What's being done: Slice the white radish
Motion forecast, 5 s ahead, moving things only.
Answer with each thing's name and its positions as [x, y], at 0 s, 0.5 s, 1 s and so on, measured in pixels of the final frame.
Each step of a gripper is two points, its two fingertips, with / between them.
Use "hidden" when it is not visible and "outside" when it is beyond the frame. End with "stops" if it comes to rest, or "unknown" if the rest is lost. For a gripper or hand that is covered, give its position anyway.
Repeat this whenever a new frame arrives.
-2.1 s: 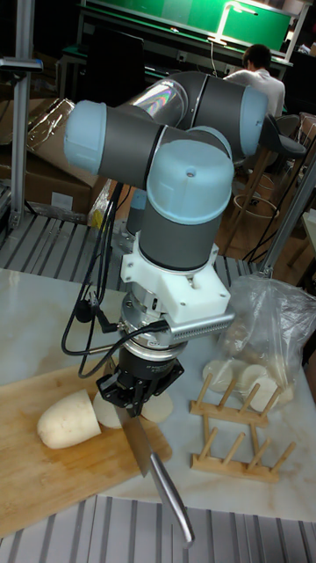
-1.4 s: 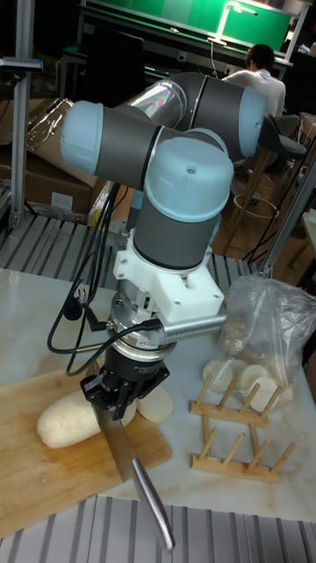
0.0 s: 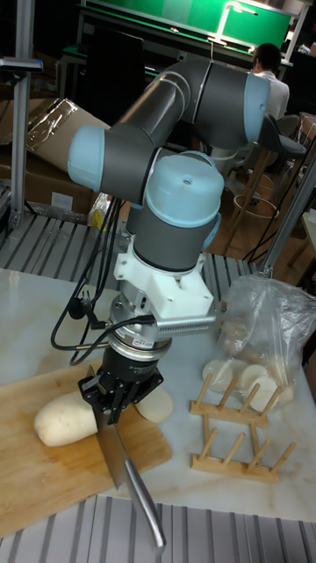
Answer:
steel cleaver knife: [116, 451] [125, 455] [133, 459] [133, 459] [132, 459] [134, 443] [135, 426] [135, 416] [129, 414] stops
large white radish piece: [67, 419] [68, 417] [69, 416] [69, 413] [69, 411] stops
round white radish slice: [155, 403] [155, 403] [155, 403] [159, 402] [164, 400] stops
black two-finger gripper: [109, 423]/[115, 422] [116, 428]/[122, 427] [124, 433]/[130, 432] [123, 433]/[130, 431] [122, 432]/[129, 430] [124, 413]/[131, 411] [126, 393]/[133, 392] [126, 381]/[133, 380] [121, 376]/[128, 375] stops

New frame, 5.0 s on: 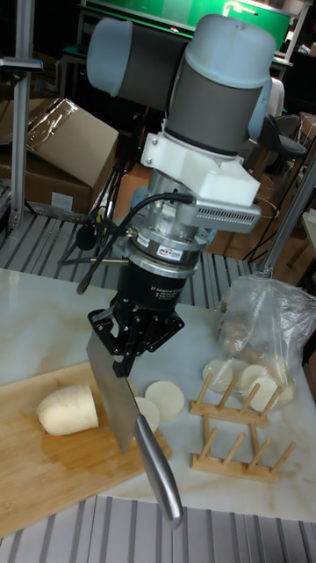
steel cleaver knife: [127, 415] [126, 408] [123, 410] [119, 417] [116, 422] [114, 427] [115, 427] [116, 427] [116, 425] [113, 422] [111, 420]
black two-finger gripper: [118, 376]/[126, 375] [116, 373]/[123, 372] [113, 376]/[120, 375] [109, 383]/[116, 382] [106, 388]/[113, 387] [104, 394]/[110, 393] [104, 395]/[111, 394] [105, 396]/[112, 395] [105, 397]/[111, 396] [103, 398]/[110, 397] [102, 400]/[109, 399]

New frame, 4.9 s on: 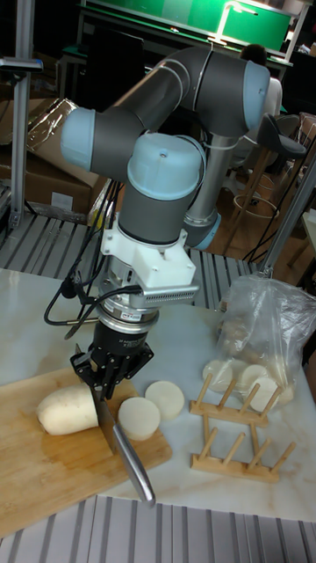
steel cleaver knife: [111, 420] [112, 420] [113, 420] [113, 420] [113, 420] [119, 418] [127, 412] [131, 405] [136, 399] [131, 397] [121, 399]
black two-finger gripper: [102, 399]/[108, 398] [104, 404]/[110, 402] [106, 408]/[112, 407] [106, 410]/[112, 409] [106, 412]/[113, 410] [112, 409]/[118, 407] [119, 402]/[125, 401] [124, 395]/[130, 394] [128, 388]/[134, 386] [123, 385]/[129, 384] [112, 386]/[118, 385]

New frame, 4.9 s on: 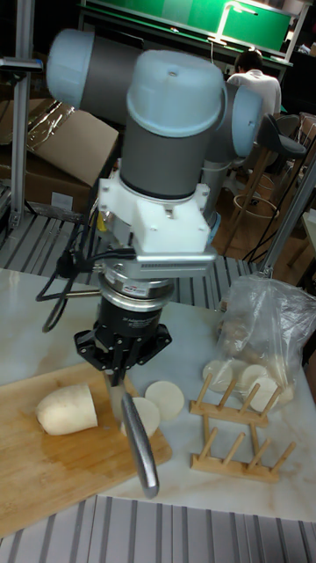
steel cleaver knife: [123, 398] [114, 402] [104, 406] [94, 411] [93, 410] [93, 410] [93, 410] [92, 410] [92, 410] [91, 409] [91, 412]
black two-finger gripper: [114, 385]/[120, 384] [104, 390]/[111, 389] [94, 394]/[101, 393] [84, 398]/[91, 397] [84, 398]/[91, 397] [84, 398]/[90, 397] [84, 398]/[90, 397] [84, 398]/[90, 397] stops

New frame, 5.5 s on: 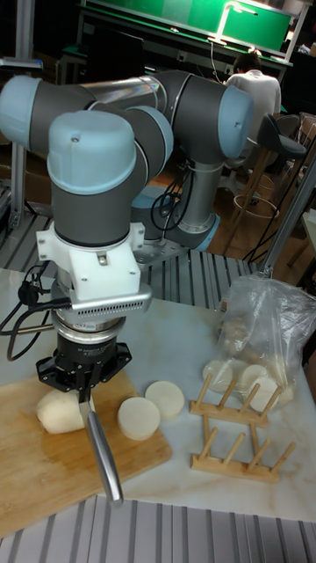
steel cleaver knife: [90, 416] [89, 416] [88, 416] [87, 417] [87, 417] [86, 420] [85, 424] [85, 430] [85, 436] stops
large white radish piece: [67, 409] [67, 408] [66, 408] [66, 407] [66, 407] [64, 410] [62, 413] [62, 418] [63, 424] [62, 428] [61, 426]
black two-finger gripper: [82, 402]/[88, 401] [81, 402]/[87, 401] [81, 403]/[87, 402] [80, 403]/[86, 402] [80, 404]/[86, 403] [79, 406]/[85, 405] [78, 409]/[84, 408] [78, 414]/[84, 413] [78, 419]/[84, 418] [78, 423]/[84, 422] [78, 422]/[83, 421]

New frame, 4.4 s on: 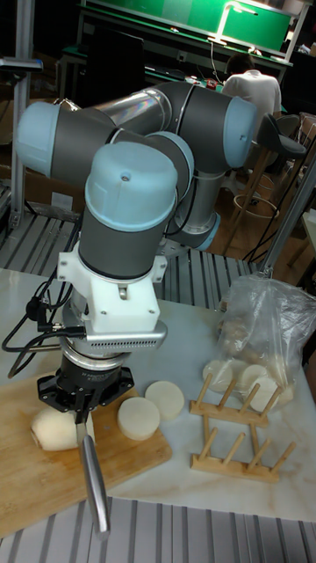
steel cleaver knife: [85, 440] [85, 438] [85, 437] [89, 441] [94, 446] [96, 448] [95, 450] [95, 452] [93, 447] [93, 445] [94, 450]
large white radish piece: [63, 428] [62, 426] [62, 426] [67, 430] [72, 435] [75, 437] [74, 438] [73, 439] [72, 434] [71, 433] [72, 440]
black two-finger gripper: [78, 423]/[84, 422] [78, 422]/[84, 421] [78, 422]/[84, 421] [82, 426]/[88, 425] [86, 429]/[92, 428] [88, 432]/[94, 431] [87, 434]/[93, 433] [87, 435]/[93, 434] [86, 431]/[92, 430] [85, 429]/[91, 428] [86, 435]/[92, 434]

